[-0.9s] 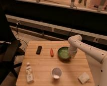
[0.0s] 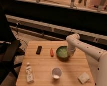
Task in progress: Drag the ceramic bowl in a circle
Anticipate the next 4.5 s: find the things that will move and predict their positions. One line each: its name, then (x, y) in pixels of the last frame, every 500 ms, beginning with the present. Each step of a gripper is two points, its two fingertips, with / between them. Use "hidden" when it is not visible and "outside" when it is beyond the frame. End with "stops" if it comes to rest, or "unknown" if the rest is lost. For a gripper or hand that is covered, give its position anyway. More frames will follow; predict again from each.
green ceramic bowl: (63, 52) (62, 52) (63, 51) (68, 50) (71, 50) (66, 50) (67, 51) (64, 51) (62, 51) (62, 51)
robot's right gripper: (70, 57)/(69, 57) (69, 57)/(69, 56) (70, 54)/(69, 54) (75, 54)/(74, 53) (77, 55)/(76, 54) (73, 55)/(72, 55) (73, 55)/(72, 55) (71, 56)/(70, 55) (69, 55)/(68, 54) (69, 54)/(69, 54)

